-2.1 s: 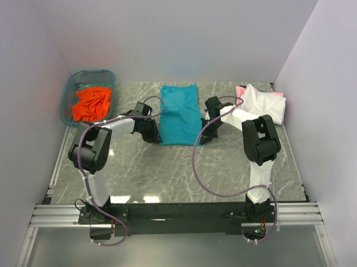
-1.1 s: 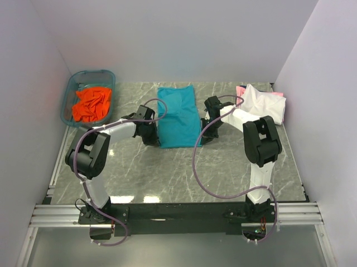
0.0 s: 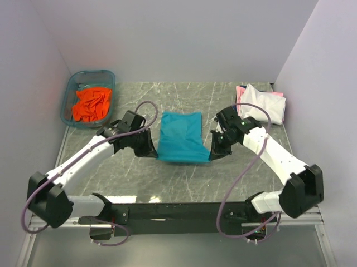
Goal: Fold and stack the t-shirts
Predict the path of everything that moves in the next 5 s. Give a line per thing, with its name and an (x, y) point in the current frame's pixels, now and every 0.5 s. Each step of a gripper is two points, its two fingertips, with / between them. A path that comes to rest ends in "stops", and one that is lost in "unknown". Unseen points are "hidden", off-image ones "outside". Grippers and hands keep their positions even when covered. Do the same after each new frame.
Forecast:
robot's left gripper: (157, 156)/(157, 156) (159, 153)/(159, 153) (158, 141)/(158, 141) (151, 125)/(160, 119) (148, 132)/(158, 126) (152, 140)/(162, 135) (156, 144)/(165, 140) (159, 148)/(165, 146) (160, 148)/(164, 147) (160, 148)/(165, 146) (156, 147)/(167, 143)
robot's right gripper: (210, 159)/(210, 159) (210, 153)/(210, 153) (203, 136)/(203, 136) (192, 120)/(203, 122) (200, 124)/(211, 128) (198, 134)/(208, 138) (197, 140)/(207, 144) (194, 140)/(204, 144) (190, 137)/(198, 141) (188, 143)/(189, 143) (196, 138)/(196, 138)

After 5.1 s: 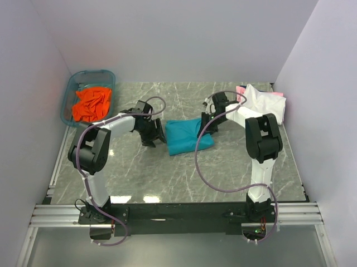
teal t-shirt: (189, 136) (215, 125) (231, 107) (239, 98) (247, 96) (253, 95) (256, 101) (260, 102) stops
robot's left gripper: (155, 146)/(166, 142) (151, 144)/(162, 139) (151, 144)/(161, 140) (151, 146)/(161, 142) (152, 146)/(162, 142) (152, 146)/(162, 142) (151, 147)/(161, 143) (151, 146)/(161, 142) (153, 135)/(163, 131) (151, 133)/(161, 130) (143, 130)/(154, 126)
robot's right gripper: (199, 137)/(199, 137) (226, 125)/(226, 125) (236, 100)/(237, 100) (244, 96)/(244, 96) (250, 92)/(250, 92) (259, 91)/(259, 91) (264, 100)/(264, 100) (267, 95)/(282, 99) (279, 89)/(297, 94) (239, 118)/(256, 121) (212, 137)/(227, 137)

